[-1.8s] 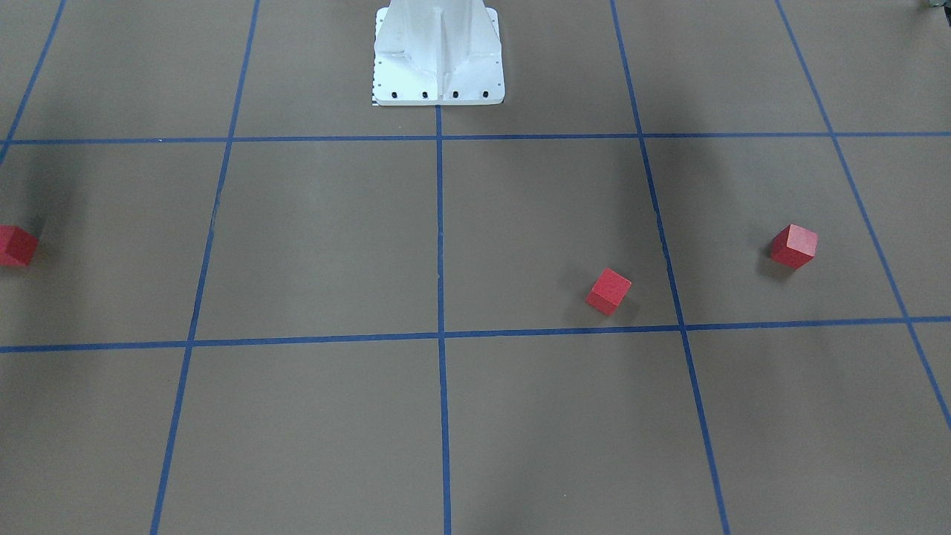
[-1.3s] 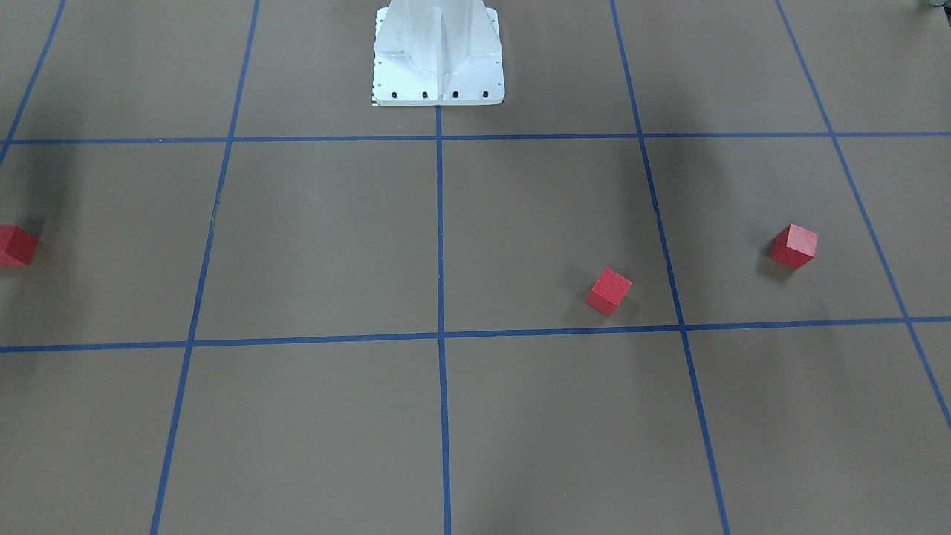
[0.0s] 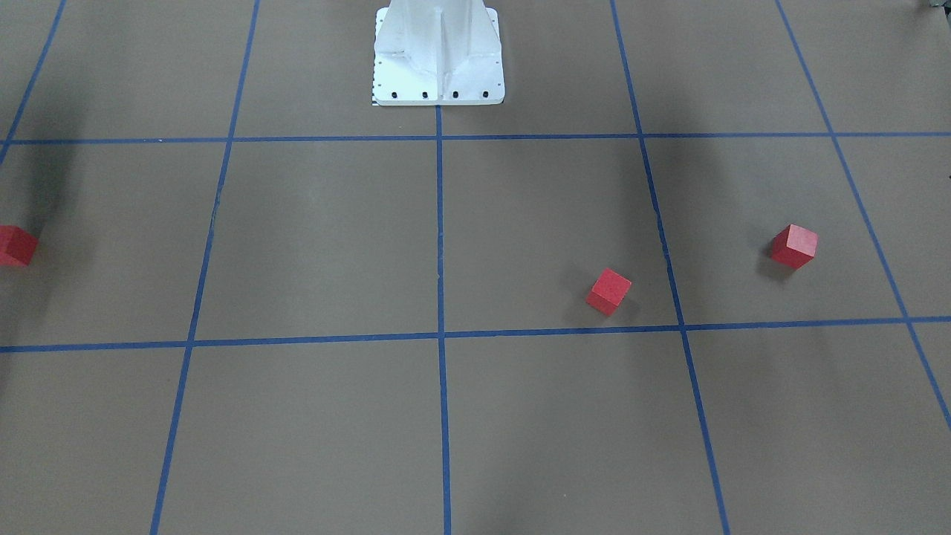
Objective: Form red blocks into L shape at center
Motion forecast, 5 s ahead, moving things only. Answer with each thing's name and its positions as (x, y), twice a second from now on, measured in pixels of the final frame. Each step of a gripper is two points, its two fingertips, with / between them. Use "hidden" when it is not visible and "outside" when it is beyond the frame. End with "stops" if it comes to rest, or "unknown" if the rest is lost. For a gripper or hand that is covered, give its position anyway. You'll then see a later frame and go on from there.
red block: (15, 247) (15, 247) (17, 247) (23, 248) (67, 255) (182, 265) (321, 248) (389, 241) (436, 237) stops
robot's left gripper: outside outside outside outside outside outside/(946, 183) outside/(924, 186) outside/(919, 186) stops
robot's right gripper: outside (17, 247)/outside (26, 247)/outside (25, 246)/outside (73, 258)/(40, 260) (232, 266)/(199, 268) (357, 245)/(324, 246) (436, 241)/(404, 240) (456, 239)/(426, 238) stops

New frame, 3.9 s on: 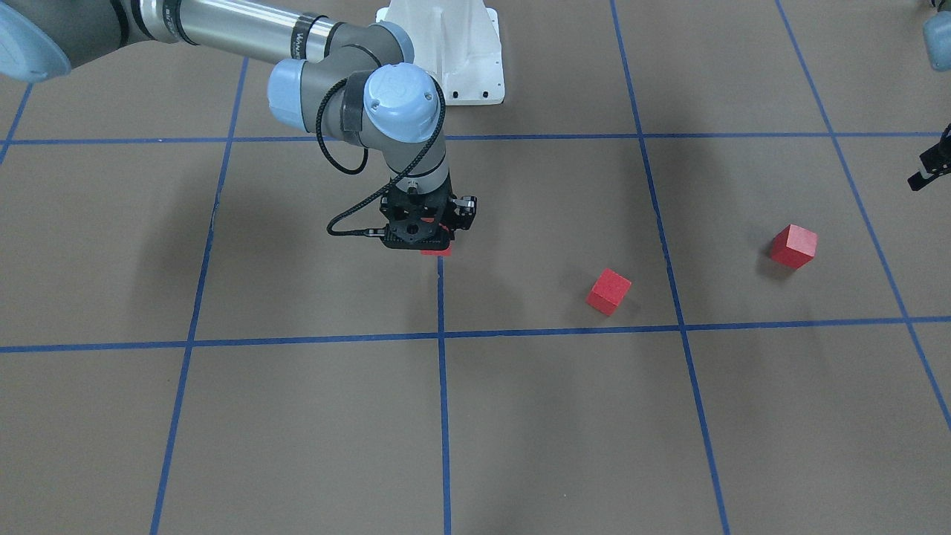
red block: (608, 291) (608, 291) (608, 291) (608, 291) (608, 291) (608, 291) (608, 291) (602, 292) (581, 295) (561, 298) (527, 291)
robot's left gripper: outside/(913, 187) outside/(912, 187) outside/(912, 188) outside/(902, 191) (861, 224)/(815, 225) (730, 249)/(690, 264) (659, 280)/(625, 308) (638, 278)/(607, 309) (628, 276)/(599, 306) (587, 289)/(568, 308) (501, 301)/(472, 311)
robot's right gripper: (454, 240)/(424, 239) (457, 241)/(427, 239) (457, 241)/(427, 240) (462, 240)/(426, 239) (454, 227)/(400, 228) (382, 241)/(326, 241) (321, 270)/(262, 269) (301, 278)/(242, 277) (298, 278)/(239, 277) (295, 280)/(236, 279) (280, 285)/(220, 284)

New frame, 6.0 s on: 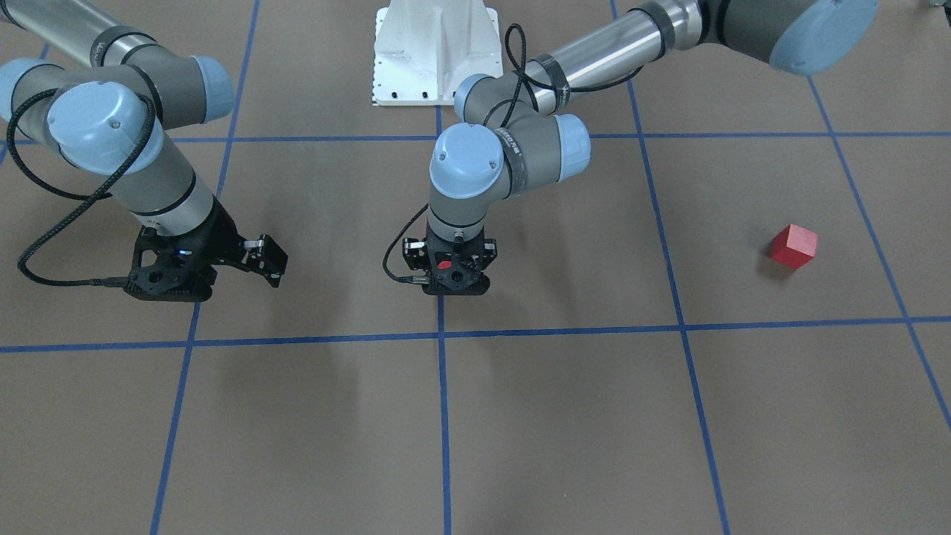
robot's left gripper: (460, 275)/(430, 274) (457, 270)/(427, 268) (454, 267)/(424, 266) (453, 266)/(423, 265) (460, 263)/(410, 259) (488, 245)/(434, 239) (640, 228)/(588, 215) (798, 241)/(746, 221) (857, 253)/(803, 233) (855, 256)/(800, 239) (851, 260)/(796, 245)

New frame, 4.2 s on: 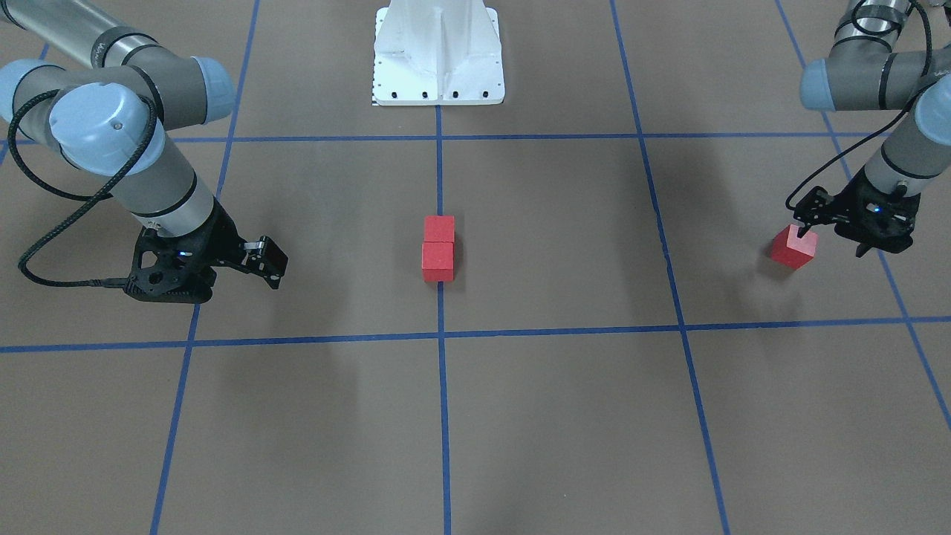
red block: (794, 247) (794, 247) (794, 247) (794, 247) (792, 247) (773, 250) (754, 254) (715, 252) (650, 249) (578, 246) (519, 245)
robot's left gripper: (856, 254)/(802, 236) (854, 257)/(799, 241) (848, 262)/(793, 247) (832, 263)/(780, 246) (821, 259)/(771, 241) (813, 257)/(769, 241) (772, 261)/(744, 251) (732, 260)/(703, 252) (663, 255)/(635, 248) (586, 245)/(558, 240) (528, 250)/(498, 248)

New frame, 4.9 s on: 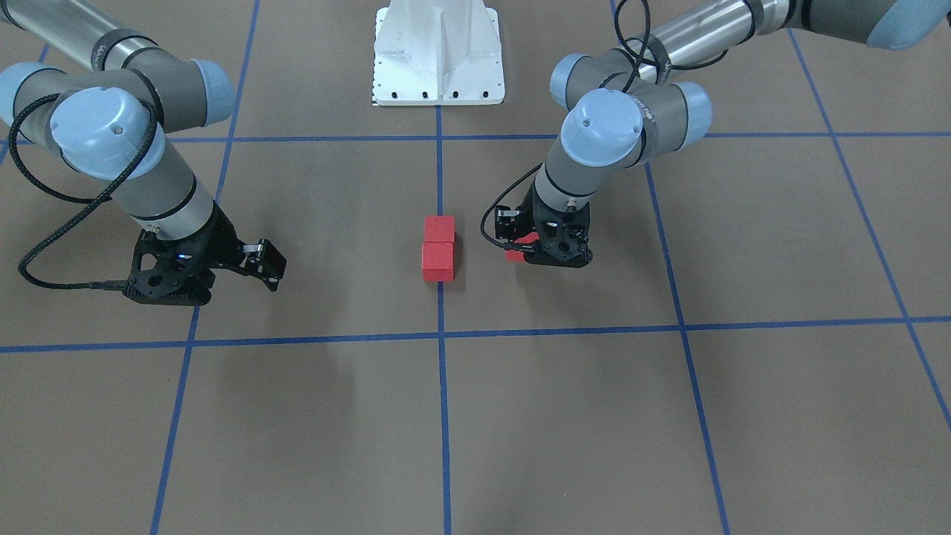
red block: (523, 244) (508, 247) (492, 250) (479, 253) (472, 256) (468, 259) (469, 261) (470, 264) stops
robot's left gripper: (538, 249)/(509, 245) (517, 248)/(488, 252) (498, 243)/(480, 262) (490, 243)/(480, 265) (483, 243)/(473, 266) (479, 247)/(471, 270) (482, 252)/(476, 276) stops

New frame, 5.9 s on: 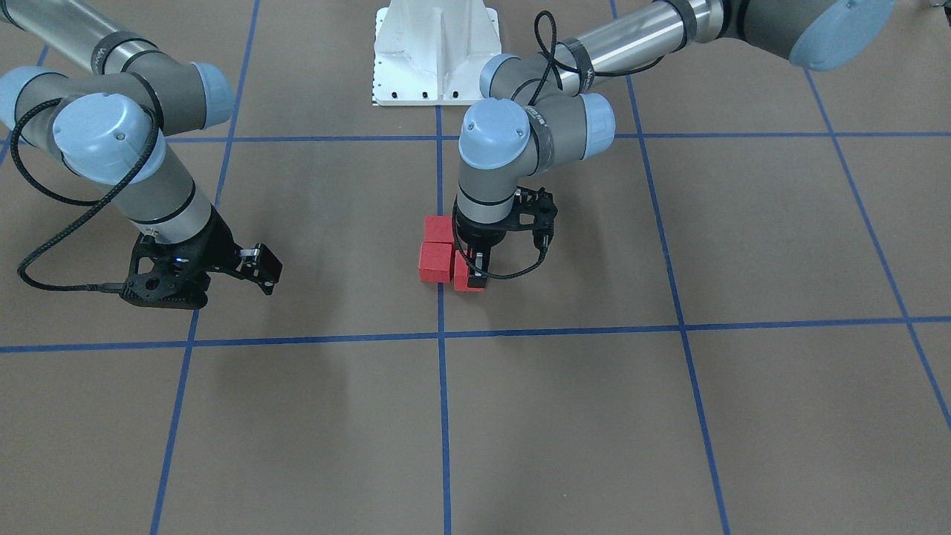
robot's left gripper: (476, 259)/(474, 285) (474, 258)/(474, 283) (473, 255)/(474, 280) (473, 251)/(473, 277) (472, 250)/(473, 276) (471, 244)/(472, 277) (470, 232)/(470, 276) (478, 212)/(478, 257) (530, 180)/(525, 224) (636, 175)/(616, 211) (752, 188)/(725, 217)
robot's right gripper: (270, 294)/(210, 290) (269, 294)/(209, 291) (268, 294)/(208, 290) (268, 296)/(209, 294) (268, 298)/(210, 296) (269, 298)/(210, 296) (269, 298)/(210, 296) (267, 299)/(208, 297) (253, 305)/(193, 303) (194, 317)/(132, 314) (47, 347)/outside

